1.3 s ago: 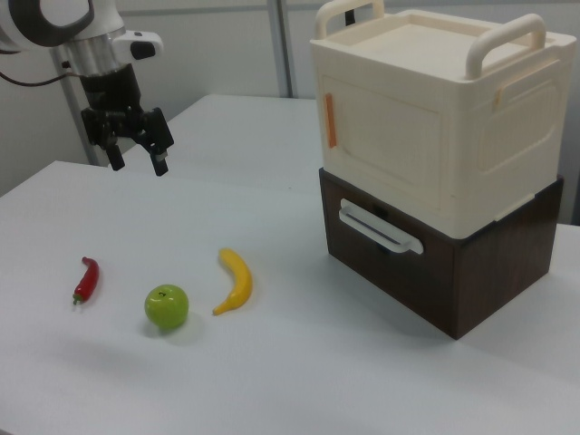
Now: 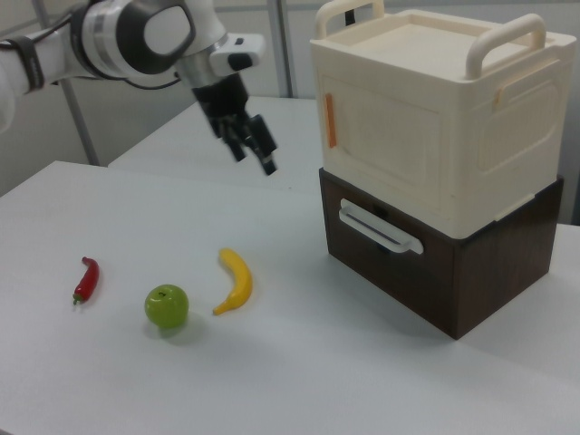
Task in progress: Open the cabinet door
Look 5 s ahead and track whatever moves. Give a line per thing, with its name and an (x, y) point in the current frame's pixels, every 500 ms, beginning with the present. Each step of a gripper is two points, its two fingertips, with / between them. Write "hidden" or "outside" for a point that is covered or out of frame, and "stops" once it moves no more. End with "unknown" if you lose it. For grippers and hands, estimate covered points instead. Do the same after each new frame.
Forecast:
cream cabinet door with orange handle: (379, 142) (379, 142) (379, 142) (379, 142) (379, 142) (377, 143) (374, 145) (371, 146) (370, 147) (368, 149) (362, 152)
gripper: (272, 171)/(244, 159) (320, 143)/(292, 131) (340, 125)/(309, 116) (342, 130)/(318, 122) (336, 129)/(327, 125) (332, 127)/(327, 125) (322, 132)/(318, 130) (314, 143)/(295, 135) (298, 102)/(271, 91) (315, 78)/(284, 67) (323, 95)/(294, 84)

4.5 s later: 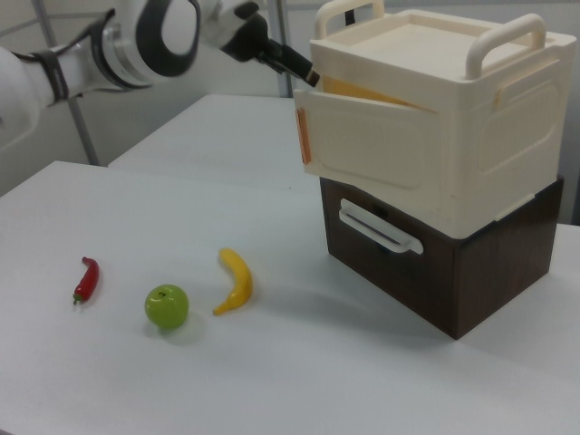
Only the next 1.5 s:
cream cabinet door with orange handle: (368, 149) (362, 153) (358, 168) (356, 186)
gripper: (316, 81)/(286, 69) (323, 97)/(293, 86) (301, 122)/(266, 119) (263, 142)/(227, 136)

